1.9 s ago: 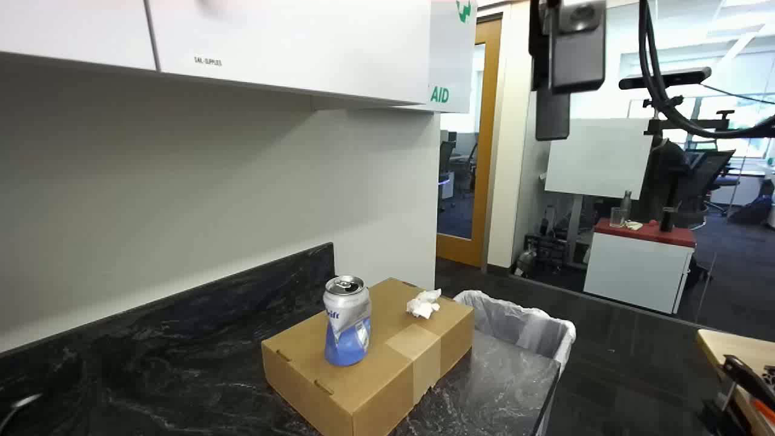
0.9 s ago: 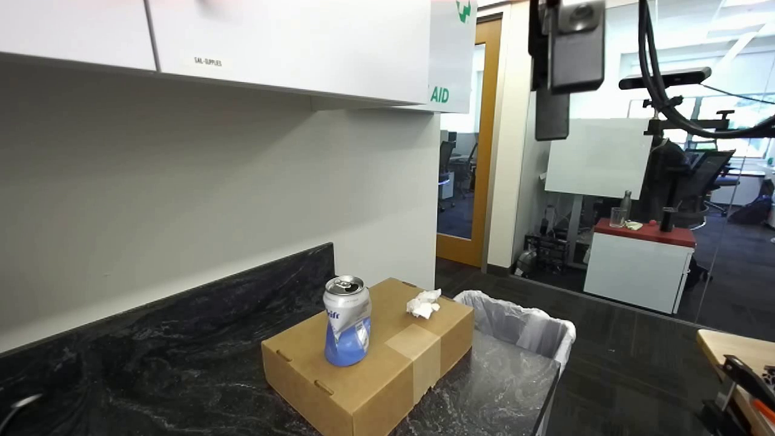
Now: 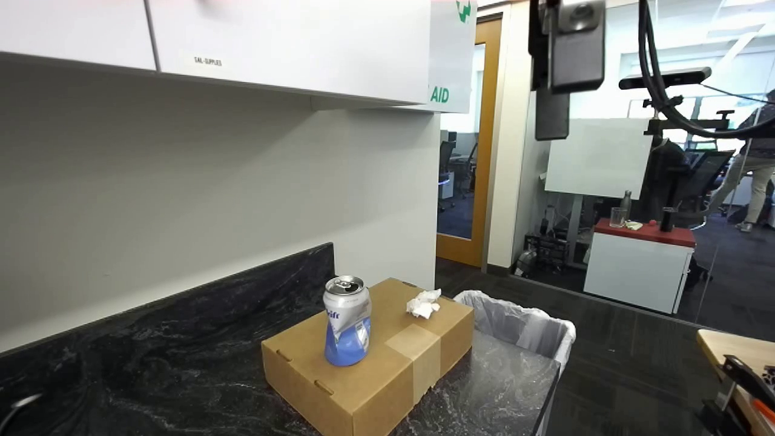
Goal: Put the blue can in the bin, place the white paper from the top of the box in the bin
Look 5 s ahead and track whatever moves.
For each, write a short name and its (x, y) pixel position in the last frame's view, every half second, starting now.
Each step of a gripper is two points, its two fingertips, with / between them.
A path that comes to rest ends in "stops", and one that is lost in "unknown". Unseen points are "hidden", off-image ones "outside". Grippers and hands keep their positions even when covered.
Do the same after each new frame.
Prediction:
gripper: (553, 138)/(576, 93) (544, 163)/(570, 131) (471, 197)/(481, 190) (427, 216)/(433, 246) (427, 223)/(433, 267) (413, 199)/(407, 248) (424, 194)/(405, 242) (440, 215)/(411, 260) (439, 217)/(410, 261) (420, 242)/(388, 286) (392, 241)/(355, 272)

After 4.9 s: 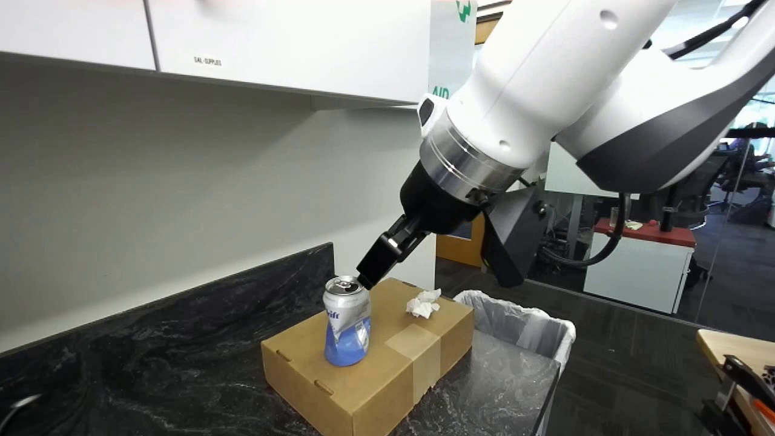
gripper: (403, 247)/(367, 282) (389, 243)/(349, 268) (406, 292)/(366, 312) (400, 294)/(359, 309) (380, 286)/(342, 299) (346, 268)/(308, 286) (320, 231)/(287, 256) (331, 232)/(302, 264) (364, 283)/(337, 320) (368, 295)/(345, 322) (367, 293)/(347, 315)

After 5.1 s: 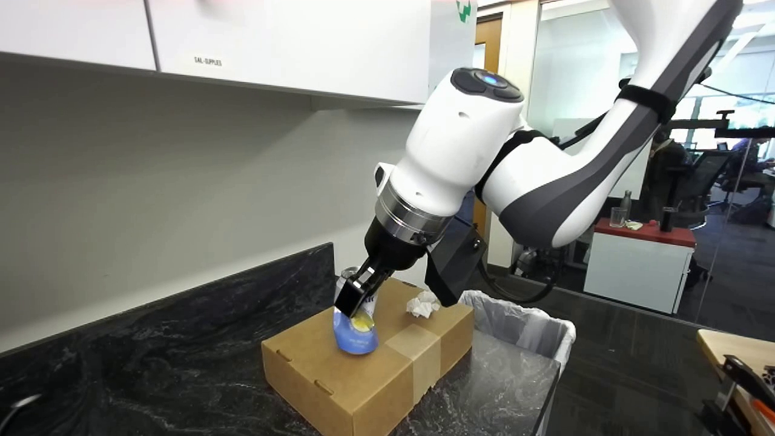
blue and white can: (355, 311) (379, 299) (411, 268) (432, 246) (441, 230) (444, 213) (452, 195) (468, 173) (486, 161) (499, 154) (509, 149)
gripper: (368, 291)/(348, 313) (391, 281)/(372, 301) (419, 243)/(399, 260) (451, 232)/(429, 248) (452, 223)/(426, 238) (451, 209)/(427, 223) (467, 185)/(443, 197) (480, 163)/(456, 174) (501, 155)/(476, 164) (516, 150)/(490, 157) (530, 139)/(503, 149)

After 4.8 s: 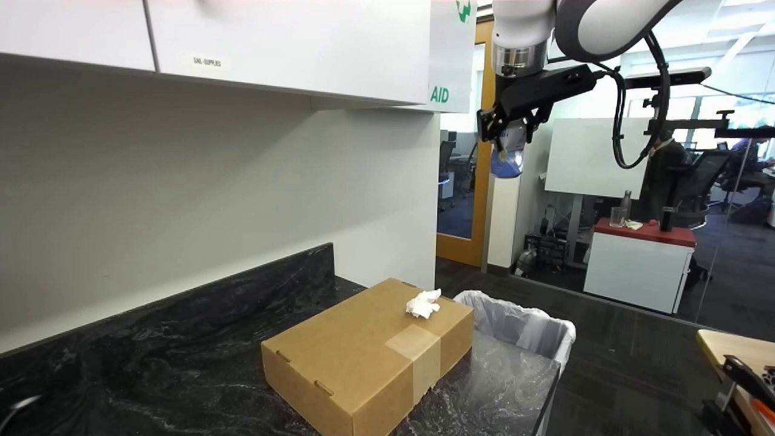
gripper: (524, 140)/(497, 149) (528, 142)/(502, 152) (527, 143)/(503, 154) (541, 129)/(504, 145) (522, 149)/(486, 166) (507, 204)/(469, 224) (491, 218)/(454, 244) (471, 248)/(435, 285) (466, 250)/(435, 291) (457, 237)/(431, 275) (446, 274)/(418, 310)

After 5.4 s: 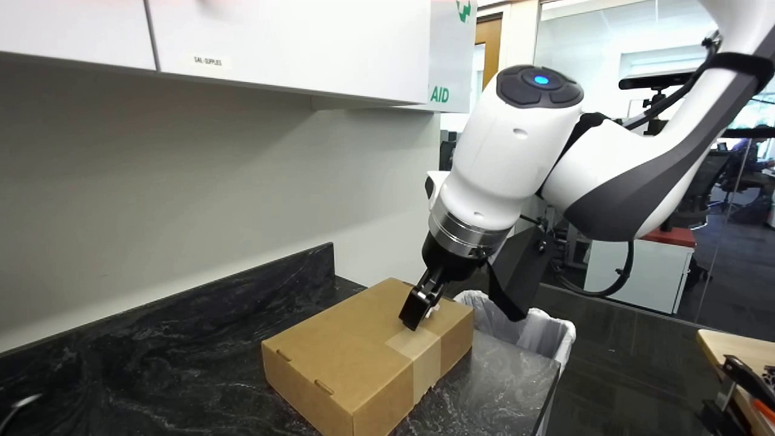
gripper: (437, 286)/(411, 323) (442, 238)/(414, 268) (471, 229)/(442, 254) (462, 253)/(428, 277) (447, 268)/(411, 292) (447, 268)/(411, 292) (450, 280)/(414, 303) (451, 272)/(416, 288) (454, 271)/(421, 284) (453, 281)/(423, 295) (437, 282)/(407, 297)

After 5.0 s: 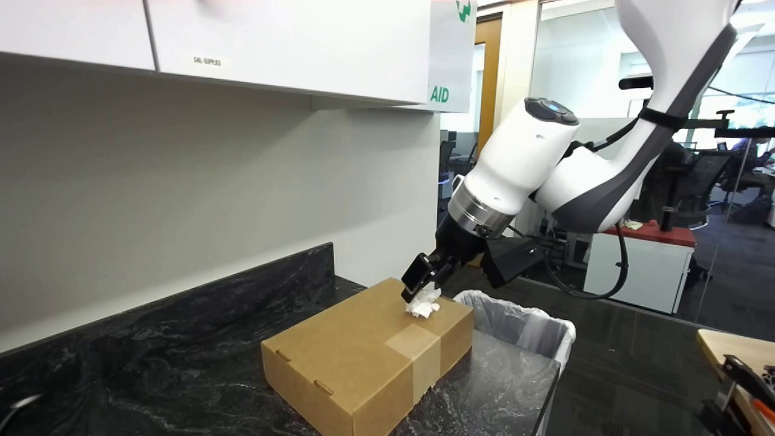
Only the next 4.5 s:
crumpled white paper: (423, 304) (428, 302) (433, 300) (438, 299) (443, 298) (449, 298) (461, 293) (461, 262) (469, 235) (477, 219)
gripper: (437, 282)/(407, 297) (430, 290)/(401, 305) (422, 295)/(402, 307) (416, 298)/(410, 301) (411, 292)/(409, 293) (424, 294)/(422, 295) (437, 293)/(436, 294) (436, 263)/(435, 263) (452, 235)/(451, 235) (467, 218)/(466, 218)

